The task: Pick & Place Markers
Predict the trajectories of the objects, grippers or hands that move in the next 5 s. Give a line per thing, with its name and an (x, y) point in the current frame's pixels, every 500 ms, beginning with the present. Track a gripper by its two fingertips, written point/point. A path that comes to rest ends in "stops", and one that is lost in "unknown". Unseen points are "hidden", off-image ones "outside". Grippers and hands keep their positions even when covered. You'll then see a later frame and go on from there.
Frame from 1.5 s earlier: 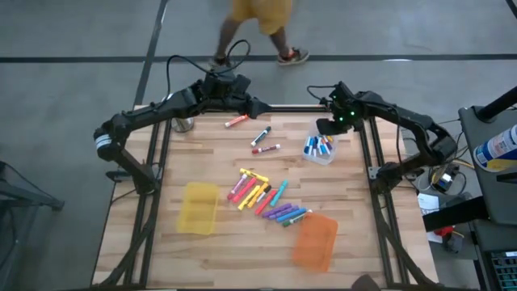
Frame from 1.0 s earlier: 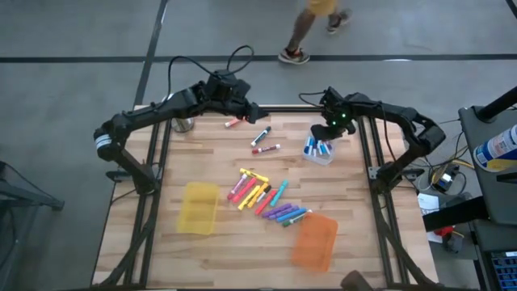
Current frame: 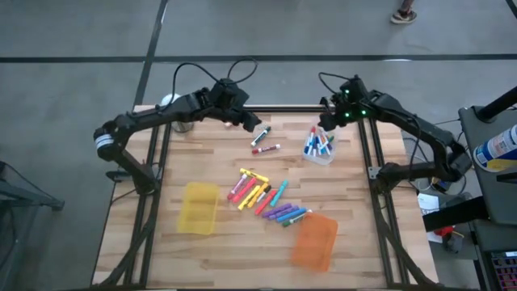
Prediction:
orange marker: (237, 121) (237, 121) (237, 120) (238, 120) (244, 115) (269, 106) (287, 109) (296, 115) (300, 141) (304, 173) (313, 209)
robot's left gripper: (254, 117)/(260, 121) (238, 112)/(244, 116) (233, 116)/(239, 121) (229, 121)/(235, 126) (240, 119)/(241, 120) (265, 112)/(266, 112) (285, 115)/(286, 114) (296, 123)/(297, 123) (295, 133)/(299, 134) (274, 146)/(276, 152) (269, 144)/(271, 150)
robot's right gripper: (317, 125)/(324, 123) (314, 121)/(320, 119) (312, 124)/(318, 122) (312, 124)/(318, 122) (309, 122)/(315, 120) (302, 111)/(306, 110) (297, 105)/(299, 105) (290, 112)/(291, 112) (290, 123)/(290, 123) (294, 168)/(295, 168) (306, 203)/(308, 203)

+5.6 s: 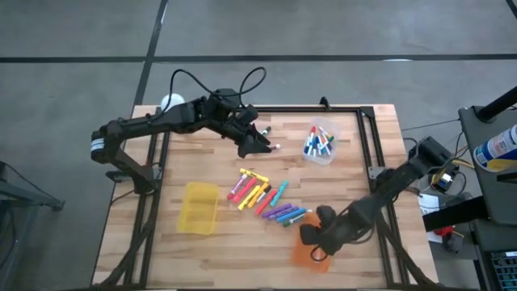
dark green marker: (261, 137) (261, 137) (261, 137) (261, 137) (261, 137) (261, 137) (261, 137) (263, 133) (266, 128) (271, 128) (280, 136)
robot's left gripper: (269, 143)/(270, 150) (268, 144)/(270, 150) (268, 144)/(270, 151) (264, 130)/(268, 138) (265, 131)/(270, 137) (259, 130)/(265, 135) (255, 132)/(261, 138) (255, 136)/(259, 140) (258, 136)/(259, 137) (265, 122)/(266, 124) (270, 130)/(271, 131)
robot's right gripper: (311, 240)/(313, 240) (310, 241)/(314, 241) (307, 242)/(316, 242) (305, 233)/(312, 231) (305, 205)/(310, 203) (308, 194)/(312, 192) (308, 194)/(312, 191) (308, 192)/(312, 190) (307, 187)/(311, 185) (306, 177)/(311, 176) (304, 160)/(309, 162)

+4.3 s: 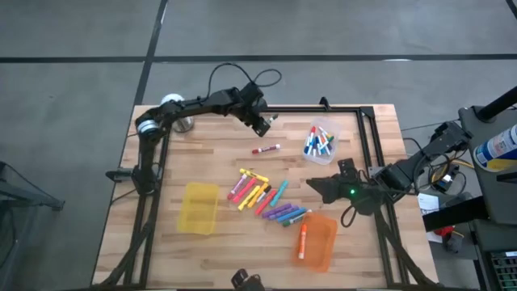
dark green marker: (267, 124) (276, 133) (285, 141) (292, 148) (294, 152) (300, 167) (316, 197) (327, 226) (321, 247) (315, 245) (310, 243)
robot's left gripper: (263, 126)/(264, 127) (267, 125)/(269, 125) (279, 142)/(279, 142) (290, 153)/(290, 154) (291, 155)/(291, 155) (289, 149)/(292, 152) (284, 140)/(287, 143) (282, 141)/(285, 145) (281, 142)/(284, 146) (279, 143)/(282, 148) (271, 137)/(274, 145)
robot's right gripper: (307, 181)/(311, 180) (305, 169)/(310, 169) (302, 151)/(308, 153) (298, 143)/(303, 145) (297, 143)/(300, 143) (296, 147)/(297, 148) (302, 184)/(303, 184) (325, 213)/(328, 214) (316, 237)/(319, 237) (315, 237)/(321, 237) (306, 232)/(314, 230)

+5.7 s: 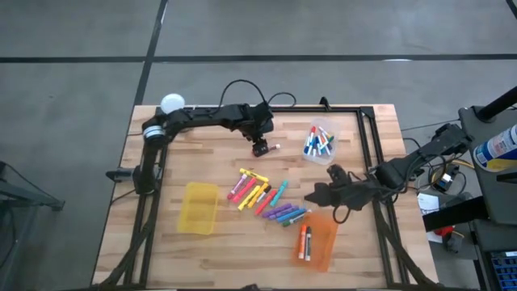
dark red marker: (266, 149) (266, 149) (264, 144) (271, 132) (277, 127) (282, 135) (287, 142) (295, 166) (306, 201) (317, 236) (315, 241)
robot's left gripper: (261, 136)/(264, 146) (258, 144)/(261, 153) (259, 145)/(259, 147) (264, 141)/(265, 142) (271, 126)/(272, 127) (280, 141)/(280, 141) (284, 151)/(285, 152) (284, 148)/(286, 151) (281, 147)/(284, 151) (280, 148)/(282, 153) (278, 150)/(280, 155)
robot's right gripper: (305, 199)/(310, 199) (304, 194)/(309, 195) (302, 188)/(308, 189) (298, 179)/(303, 179) (298, 156)/(302, 157) (296, 138)/(300, 139) (293, 134)/(296, 135) (291, 139)/(292, 140) (295, 186)/(296, 187) (313, 224)/(315, 224) (311, 236)/(314, 236)

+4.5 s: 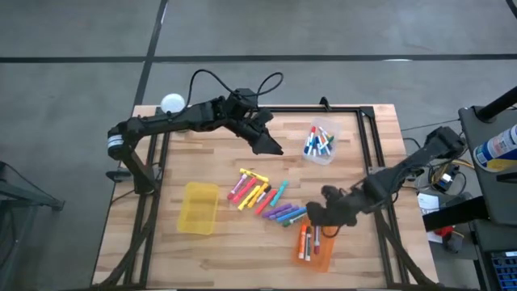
dark red marker: (317, 236) (315, 241) (317, 244) (326, 243) stops
magenta marker: (238, 187) (238, 187) (238, 187) (238, 187) (238, 187) (238, 186) (238, 182) (251, 171) (275, 155) (281, 145) (282, 144)
yellow highlighter: (254, 175) (254, 175) (254, 175) (254, 175) (254, 175) (255, 175) (256, 173) (261, 166) (268, 156) (275, 148) (282, 139)
robot's left gripper: (280, 148)/(282, 153) (278, 150)/(280, 155) (264, 154)/(268, 160) (239, 170)/(246, 176) (232, 175)/(239, 182) (234, 179)/(241, 185) (237, 179)/(238, 180) (255, 167)/(256, 168) (279, 150)/(279, 150) (285, 138)/(285, 139) (286, 137)/(286, 138)
robot's right gripper: (313, 224)/(315, 224) (311, 236)/(314, 236) (308, 236)/(317, 235) (311, 233)/(320, 231) (318, 216)/(326, 213) (318, 216)/(326, 213) (317, 213)/(325, 210) (311, 211)/(318, 209) (296, 184)/(300, 176) (288, 160)/(293, 156) (281, 150)/(285, 146)

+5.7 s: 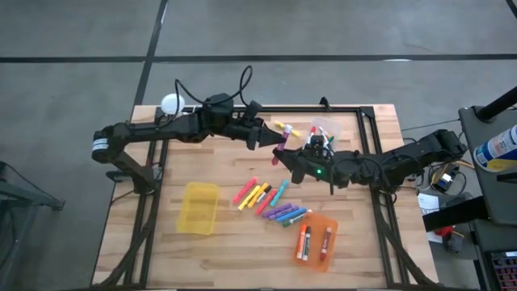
magenta marker: (282, 145) (285, 160) (309, 218) (314, 240) (317, 244) stops
yellow highlighter: (288, 129) (292, 123) (294, 119) stops
robot's left gripper: (285, 138)/(286, 139) (279, 126)/(280, 130) (269, 130)/(270, 134) (266, 133)/(268, 138) (266, 134)/(268, 139) (251, 144)/(255, 151) (249, 157)/(254, 162) (274, 168)/(276, 170) (262, 173)/(265, 176) (255, 170)/(255, 173) (244, 163)/(242, 166)
robot's right gripper: (274, 150)/(274, 149) (278, 168)/(278, 167) (305, 224)/(307, 225) (311, 246)/(314, 246) (313, 248)/(322, 248) (305, 217)/(310, 215) (315, 179)/(318, 176) (316, 172)/(320, 169) (304, 186)/(308, 179) (291, 207)/(291, 197) (286, 217)/(285, 207)

